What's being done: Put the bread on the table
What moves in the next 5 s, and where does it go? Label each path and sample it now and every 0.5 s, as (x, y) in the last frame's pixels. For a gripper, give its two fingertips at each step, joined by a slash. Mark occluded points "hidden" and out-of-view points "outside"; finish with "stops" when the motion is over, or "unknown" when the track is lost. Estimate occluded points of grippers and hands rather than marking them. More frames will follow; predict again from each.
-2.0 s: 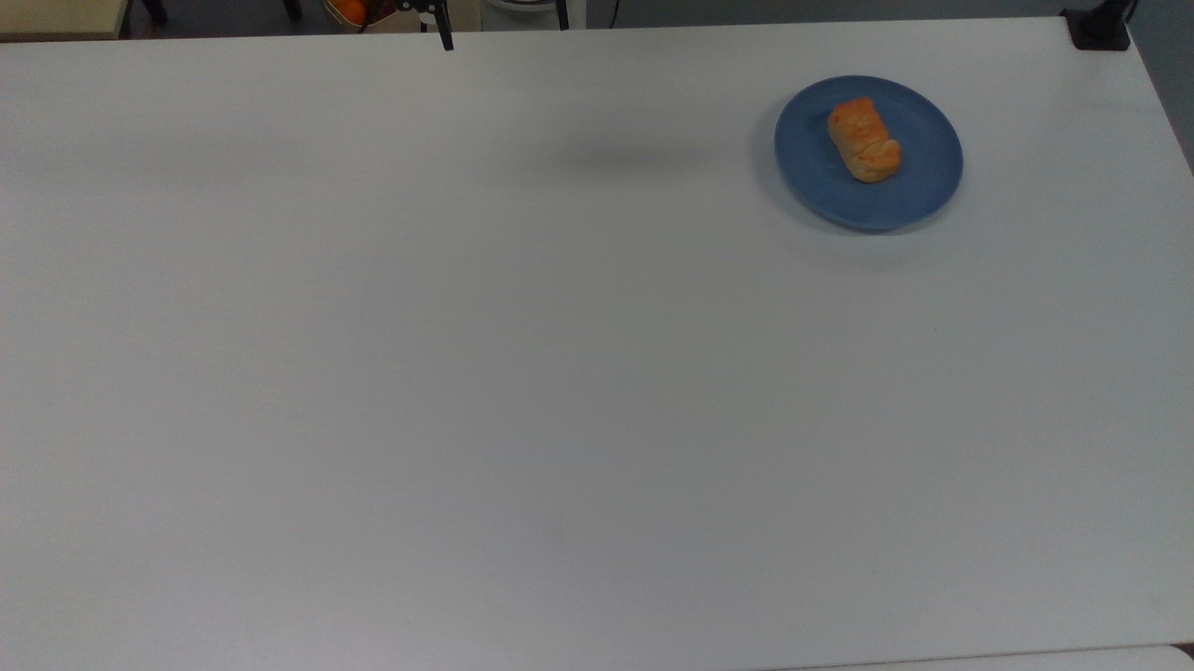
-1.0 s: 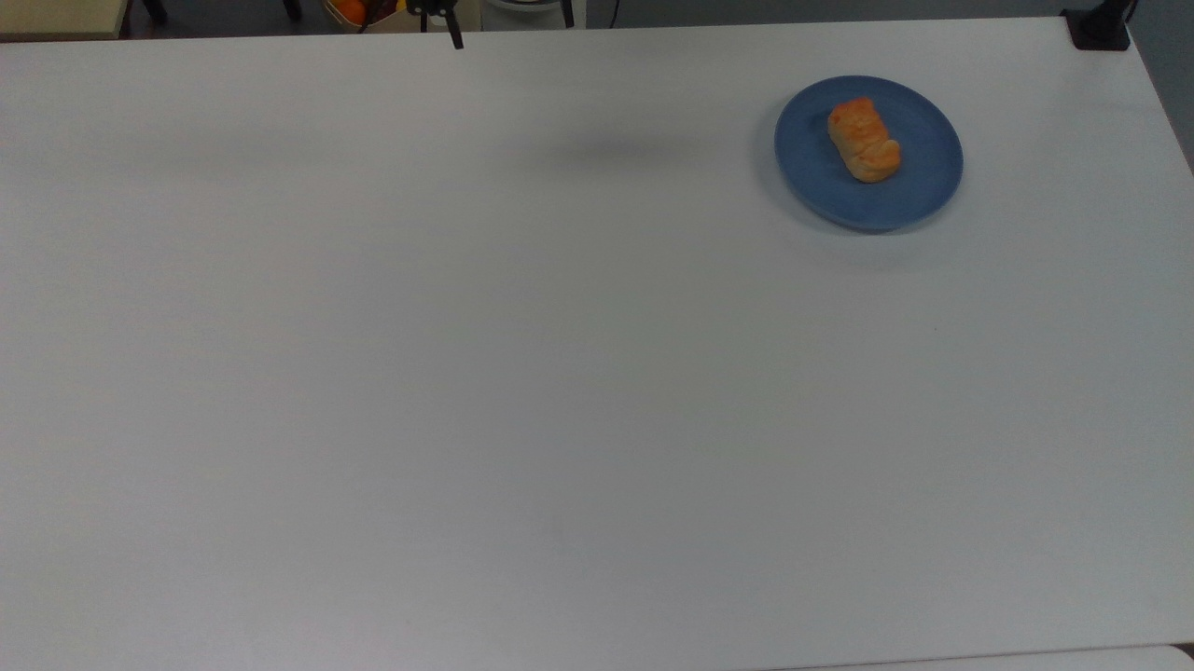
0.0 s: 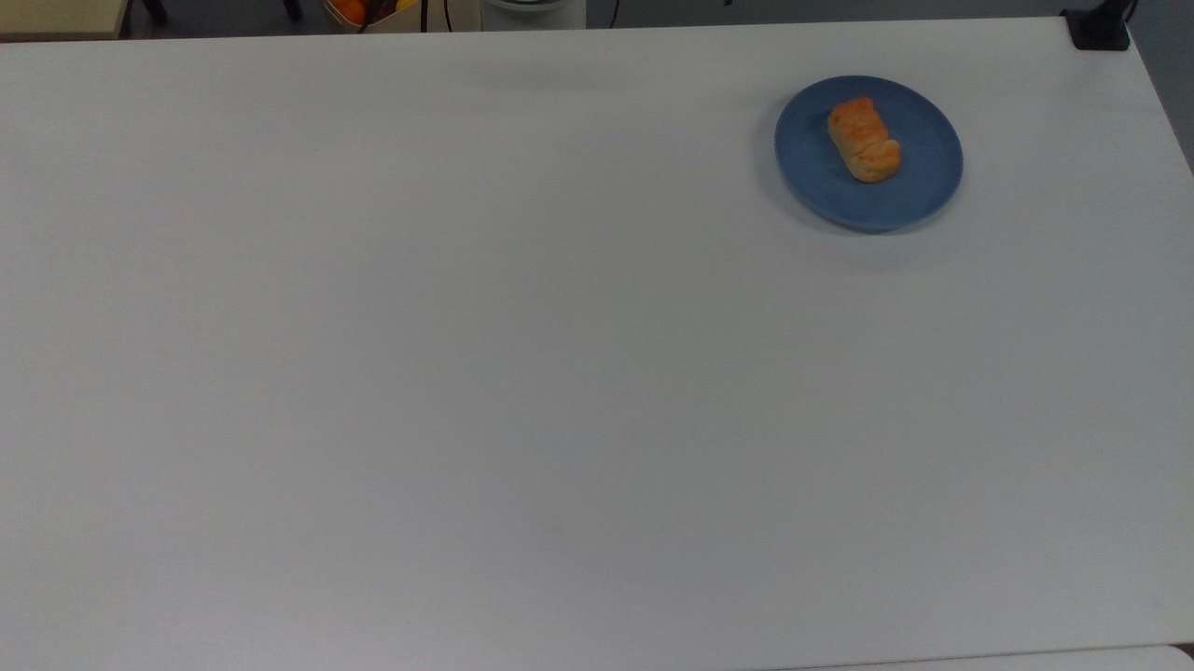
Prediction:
golden bread roll: (864, 140) (864, 140) (864, 140) (864, 140) (862, 141) (849, 145) (846, 146) (842, 147) (840, 149) (830, 157) (826, 157)
black robot gripper: outside (788, 51)/(872, 21) (808, 99)/(887, 76) (817, 130)/(893, 113) (816, 141)/(878, 127) (841, 138)/(851, 136) (842, 138)/(851, 136) (843, 135)/(852, 133) (840, 136)/(850, 134) (830, 144)/(839, 142) (827, 143)/(836, 141)

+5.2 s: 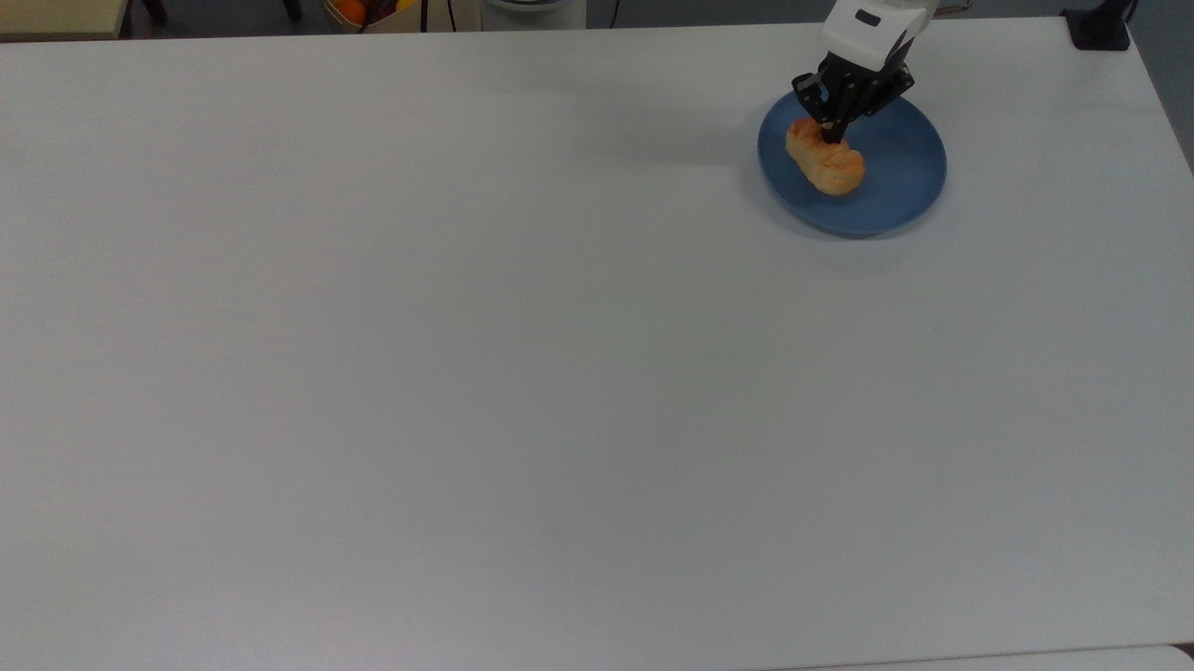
golden bread roll: (825, 157) (809, 160) (772, 172) (715, 189) (623, 204) (527, 215) (401, 205) (286, 185) (231, 187) (196, 190) (205, 190)
black robot gripper: (826, 142)/(836, 140) (811, 145)/(820, 144) (773, 158)/(782, 158) (715, 176)/(725, 176) (624, 191)/(633, 191) (524, 202)/(533, 202) (395, 190)/(404, 192) (277, 170)/(287, 172) (218, 177)/(229, 179) (168, 183)/(194, 184) (125, 168)/(208, 167)

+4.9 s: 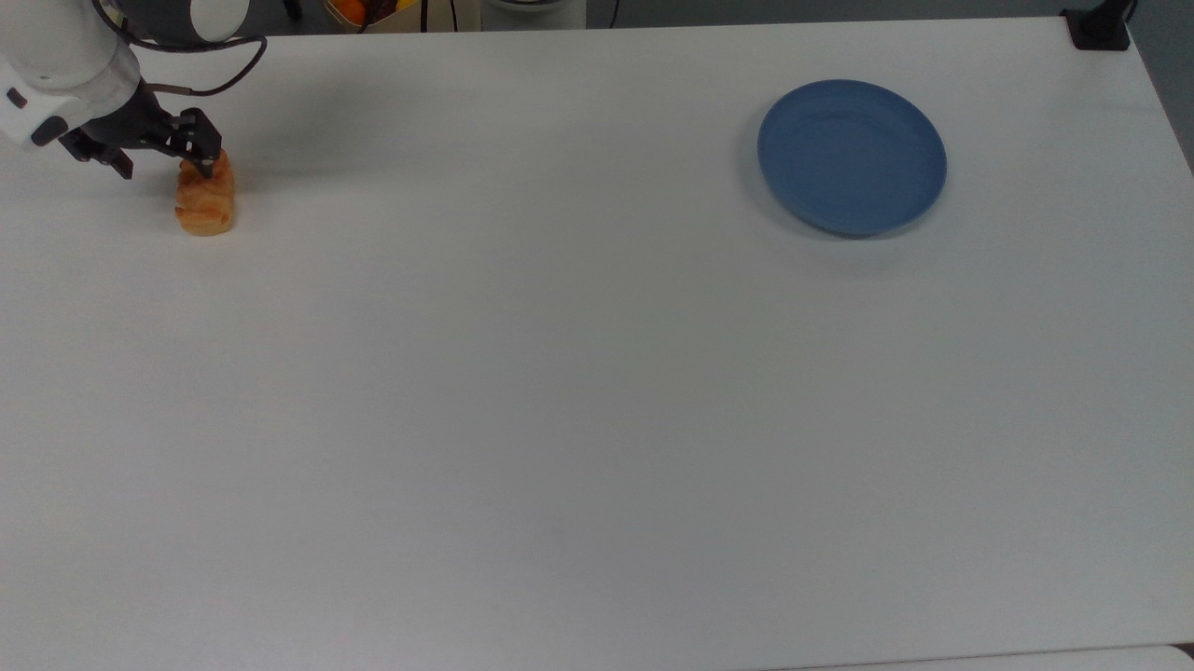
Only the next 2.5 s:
black robot gripper: (127, 177)/(209, 175) (112, 114)/(205, 121) outside outside outside (438, 26)/(552, 13)

